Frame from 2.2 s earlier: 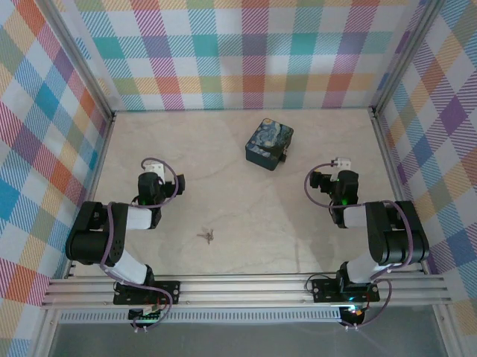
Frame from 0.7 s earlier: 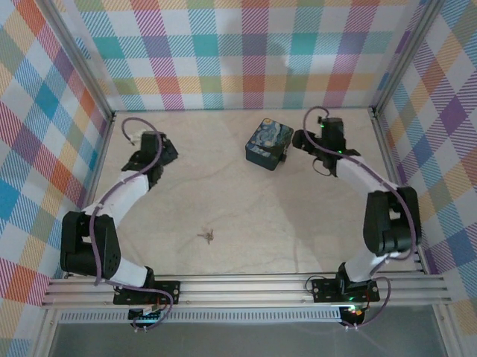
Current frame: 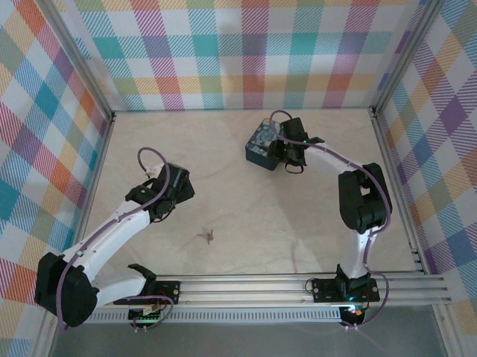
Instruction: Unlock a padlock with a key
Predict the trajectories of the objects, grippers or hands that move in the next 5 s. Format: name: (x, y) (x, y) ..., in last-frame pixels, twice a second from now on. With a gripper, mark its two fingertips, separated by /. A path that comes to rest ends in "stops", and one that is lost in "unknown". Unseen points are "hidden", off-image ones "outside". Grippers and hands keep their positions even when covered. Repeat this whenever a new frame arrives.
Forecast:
blue Starry Night tin box: (269, 144) (265, 144) (243, 162) (229, 174) (230, 179) (229, 187) stops
small keys on a ring: (207, 237) (207, 237) (207, 237) (207, 237) (207, 237) (207, 237) (207, 237) (207, 237) (208, 237) (212, 236) (227, 218)
robot's left gripper: (157, 194)/(183, 186) (158, 194)/(184, 187) (171, 182)/(197, 176) (196, 158)/(221, 155) (204, 170)/(226, 167) (190, 176)/(215, 172) (155, 210)/(178, 197) (154, 212)/(176, 199) (153, 213)/(175, 200) (168, 217)/(189, 206) (195, 222)/(207, 207)
robot's right gripper: (273, 149)/(287, 153) (266, 149)/(274, 151) (237, 175)/(247, 175) (256, 172)/(271, 173) (263, 184)/(278, 185) (238, 208)/(249, 205) (210, 234)/(219, 229) (202, 233)/(212, 228) (205, 230)/(208, 229) (216, 227)/(216, 227) (229, 206)/(229, 206)

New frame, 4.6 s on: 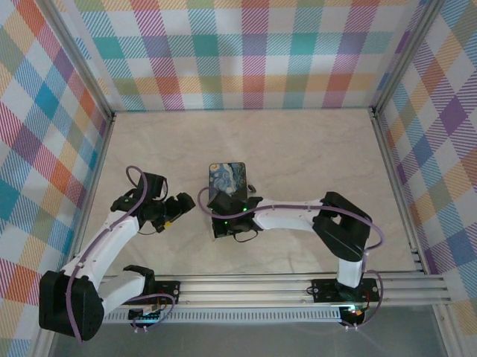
small keys on a ring: (216, 235) (229, 213) (221, 206) (215, 201) (213, 200) (212, 199) (211, 199) (211, 199) (212, 199) (209, 201) (210, 203)
robot's left gripper: (171, 219)/(191, 207) (196, 222)/(207, 206) (205, 210)/(210, 190) (212, 208)/(215, 190) (214, 201)/(215, 191) (212, 204)/(214, 189) (210, 202)/(211, 192) (211, 201)/(212, 192) (208, 207)/(209, 192) (209, 204)/(209, 196) (207, 202)/(207, 190)
robot's right gripper: (217, 225)/(217, 224) (230, 203)/(231, 203) (219, 194)/(220, 194) (213, 189)/(213, 189) (210, 190)/(210, 190) (211, 188)/(212, 187) (207, 189)/(207, 189) (209, 192)/(209, 192) (209, 185)/(209, 185) (203, 187)/(203, 187) (208, 191)/(208, 191)

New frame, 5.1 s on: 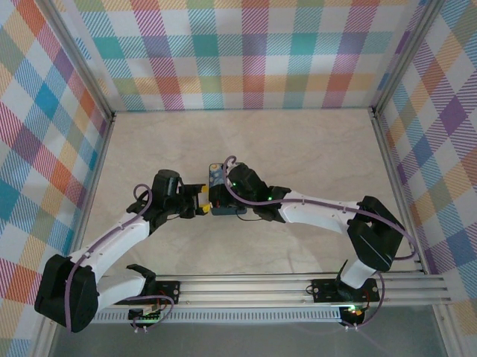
robot's left gripper: (208, 201)/(207, 189) (209, 199)/(209, 187) (209, 201)/(208, 187) (208, 199)/(207, 187) (205, 192)/(205, 191) (206, 194)/(206, 193) (207, 190)/(208, 189) (211, 194)/(211, 193) (213, 194)/(213, 193) (213, 194)/(213, 193) (216, 191)/(217, 190)
robot's right gripper: (208, 190)/(208, 190) (206, 187)/(206, 187) (208, 184)/(208, 184) (202, 184)/(203, 184) (202, 186)/(203, 186) (205, 187)/(205, 187) (218, 191)/(224, 191) (210, 202)/(218, 198) (205, 195)/(213, 190) (206, 192)/(213, 188) (210, 192)/(217, 189)

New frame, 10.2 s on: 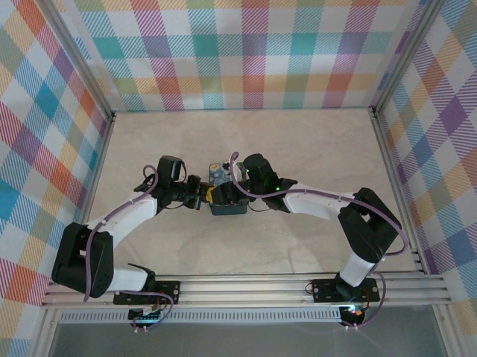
robot's left gripper: (216, 191)/(216, 190) (213, 192)/(213, 191) (208, 192)/(209, 192) (206, 193)/(207, 192) (204, 201)/(209, 191) (192, 200)/(202, 188) (194, 206)/(199, 195) (199, 201)/(201, 191) (200, 199)/(201, 190) (204, 201)/(205, 192) (206, 199)/(206, 195)
robot's right gripper: (206, 194)/(212, 191) (205, 193)/(209, 191) (204, 191)/(206, 190) (205, 191)/(205, 191) (221, 191)/(221, 191) (225, 188)/(228, 188) (226, 189)/(228, 189) stops

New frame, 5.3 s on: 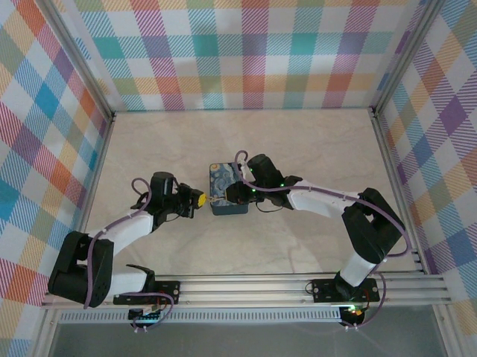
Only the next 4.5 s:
small keys on a ring: (214, 199) (206, 196) (215, 191) (219, 188) (221, 187) (223, 186) (225, 190) (227, 194) (227, 195) (227, 198)
robot's left gripper: (205, 195)/(205, 195) (203, 189)/(203, 189) (214, 183)/(214, 183) (221, 179)/(221, 179) (223, 177)/(223, 177) (218, 178)/(225, 173) (220, 188)/(226, 184) (224, 189)/(228, 187) stops
robot's right gripper: (225, 192)/(228, 191) (216, 200)/(221, 198) (217, 187)/(223, 186) (218, 185)/(222, 184) (221, 183)/(221, 183) (225, 187)/(225, 187) (230, 192)/(230, 192) (231, 196)/(231, 196) (231, 197)/(231, 197) (226, 194)/(226, 194)

